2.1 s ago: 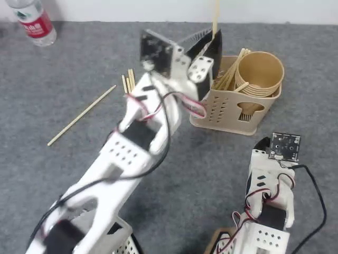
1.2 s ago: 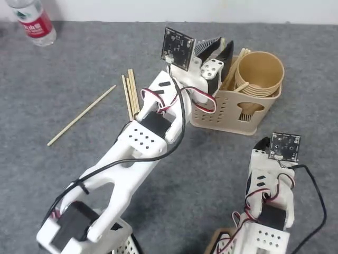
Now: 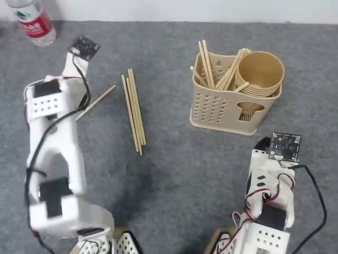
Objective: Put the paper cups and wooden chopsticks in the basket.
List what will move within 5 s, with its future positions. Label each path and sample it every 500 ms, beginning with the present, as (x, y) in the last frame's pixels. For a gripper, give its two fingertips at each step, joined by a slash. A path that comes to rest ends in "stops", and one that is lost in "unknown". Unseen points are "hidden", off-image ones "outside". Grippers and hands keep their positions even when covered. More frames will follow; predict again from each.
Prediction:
wooden chopstick: (82, 115) (82, 115) (82, 115) (82, 115) (83, 115) (90, 112) (120, 94) (165, 65) (200, 47) (205, 45) (204, 60)
left gripper: (74, 95)/(86, 103) (76, 105)/(86, 115) (78, 110)/(87, 119) (79, 111)/(86, 118) (80, 112)/(85, 118) (86, 109)/(90, 114) (118, 92)/(122, 96) (163, 64)/(169, 66) (196, 43)/(203, 43) (202, 42)/(209, 41) (180, 52)/(190, 49)

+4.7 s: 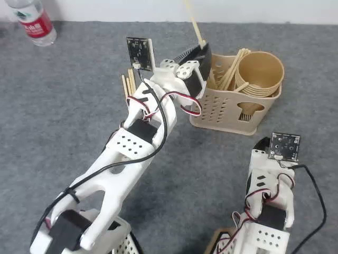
wooden chopstick: (202, 46) (206, 70) (208, 85) stops
wooden chopstick: (134, 116) (134, 116) (134, 116) (134, 116) (132, 116) (128, 114) (123, 112) (127, 108) (135, 102) (144, 96) (168, 75)
wooden chopstick: (130, 113) (130, 113) (130, 113) (130, 113) (128, 113) (125, 111) (121, 110) (118, 110) (116, 110) (113, 111) (112, 111)
wooden chopstick: (136, 107) (136, 107) (136, 107) (136, 107) (134, 107) (129, 106) (125, 105) stops
left gripper: (201, 44)/(209, 43) (166, 57)/(178, 54) (132, 76)/(147, 73) (115, 97)/(128, 96) (117, 103)/(129, 101) (116, 103)/(126, 102) (115, 103)/(123, 102) (121, 98)/(128, 98) (130, 91)/(138, 90) (140, 83)/(148, 82) (164, 65)/(172, 63)

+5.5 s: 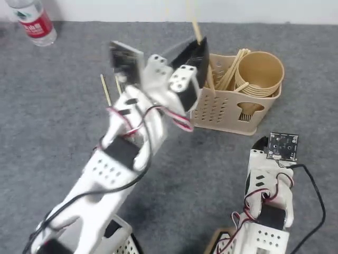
wooden chopstick: (201, 45) (212, 43) (211, 54) (209, 65) (208, 76) stops
wooden chopstick: (112, 111) (112, 111) hidden hidden hidden (112, 111) (112, 111) (111, 112) (109, 112) (118, 93) (142, 52)
left gripper: (197, 39)/(206, 37) (210, 36)/(217, 37) (189, 40)/(200, 40) (169, 43)/(183, 42) (148, 47)/(166, 45) (103, 87)/(117, 84) (102, 100)/(116, 98) (102, 106)/(112, 105) (102, 105)/(108, 105) (112, 85)/(119, 84) (136, 37)/(144, 35)

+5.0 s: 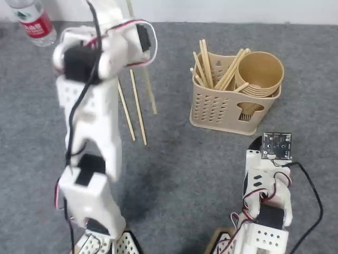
wooden chopstick: (142, 52) (158, 78) (184, 61) (197, 43) (209, 49) (206, 59) (203, 68) (200, 78) (199, 75) (198, 73) (198, 70)
left gripper: (136, 37)/(144, 35) (153, 69)/(162, 68) (180, 57)/(187, 56) (193, 40)/(201, 39) (206, 49)/(213, 50) (160, 62)/(172, 60) (114, 75)/(131, 70) (68, 89)/(90, 80) (67, 112)/(86, 109) (67, 135)/(82, 137) (67, 158)/(79, 165)
right gripper: (261, 136)/(267, 137) (261, 136)/(267, 137) (261, 136)/(267, 137) (261, 136)/(267, 137) (261, 136)/(267, 137) (261, 136)/(267, 137) (261, 136)/(267, 137) (261, 136)/(267, 137) (221, 127)/(229, 126) (181, 119)/(191, 114) (140, 110)/(153, 103)

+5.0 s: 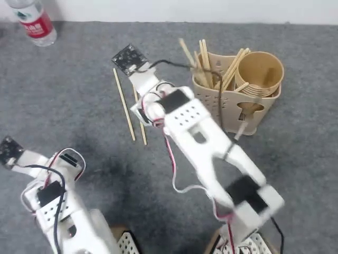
wooden chopstick: (198, 70) (203, 79) (207, 85) stops
wooden chopstick: (138, 107) (138, 107) (137, 108) (135, 111) (134, 111) (133, 112) (133, 112) (133, 113) (130, 117) (126, 119) (111, 95)
right gripper: (140, 110)/(153, 103) (137, 114)/(149, 107) (136, 116)/(144, 110) (135, 112)/(141, 107) (134, 103)/(142, 96) (121, 112)/(131, 102) (119, 122)/(128, 110) (127, 122)/(135, 111) (131, 124)/(136, 117) (131, 124)/(133, 119) (121, 101)/(124, 96)

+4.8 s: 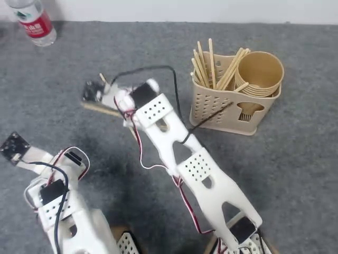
wooden chopstick: (125, 117) (117, 63) (201, 33) (231, 59) (216, 51) (214, 48) (221, 48) (228, 49) (233, 54) stops
right gripper: (129, 121)/(132, 116) (127, 69)/(132, 63) (193, 30)/(204, 25) (226, 62)/(236, 59) (211, 51)/(220, 48) (209, 47)/(217, 45) (216, 48)/(224, 47) (223, 49)/(230, 49) (221, 51)/(245, 48) (137, 89)/(157, 79) (126, 108)/(140, 97)

